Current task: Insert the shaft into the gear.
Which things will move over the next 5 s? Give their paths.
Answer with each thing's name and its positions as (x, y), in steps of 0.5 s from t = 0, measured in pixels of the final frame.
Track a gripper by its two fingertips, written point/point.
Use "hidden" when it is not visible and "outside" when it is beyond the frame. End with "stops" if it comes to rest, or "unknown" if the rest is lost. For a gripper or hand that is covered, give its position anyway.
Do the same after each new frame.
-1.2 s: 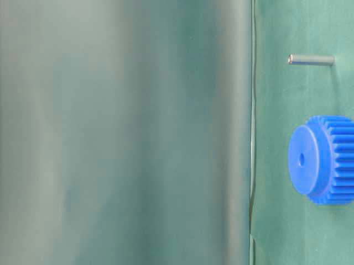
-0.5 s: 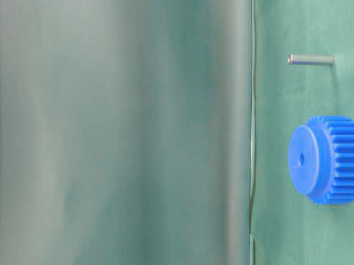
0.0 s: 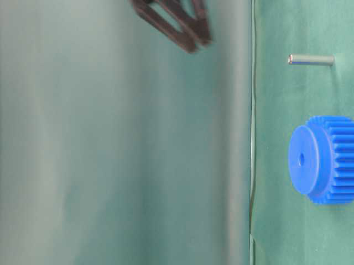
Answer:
silver metal shaft: (311, 60) (311, 60) (311, 60) (301, 63) (261, 75) (245, 96) (251, 166) (256, 167) (289, 158) (315, 151) (315, 151)
blue plastic gear: (324, 160) (324, 160) (324, 160) (324, 160) (324, 160) (324, 160) (324, 160) (324, 160) (324, 155) (324, 151) (324, 151)
black robot gripper: (209, 44)/(194, 52) (288, 60)/(266, 63) (302, 61)/(286, 63) (285, 65)/(279, 67) (242, 76)/(238, 78) (227, 97)/(223, 99) (231, 167)/(228, 168) (238, 170)/(235, 172) (273, 161)/(268, 162) (300, 154)/(294, 155) (301, 154)/(293, 154)

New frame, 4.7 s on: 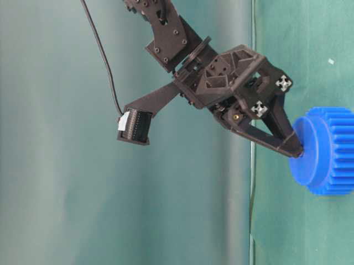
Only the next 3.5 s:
black robot gripper: (300, 154)/(294, 155) (301, 154)/(293, 153) (308, 155)/(285, 151) (235, 157)/(222, 153) (181, 101)/(177, 92) (134, 30)/(138, 14) outside outside

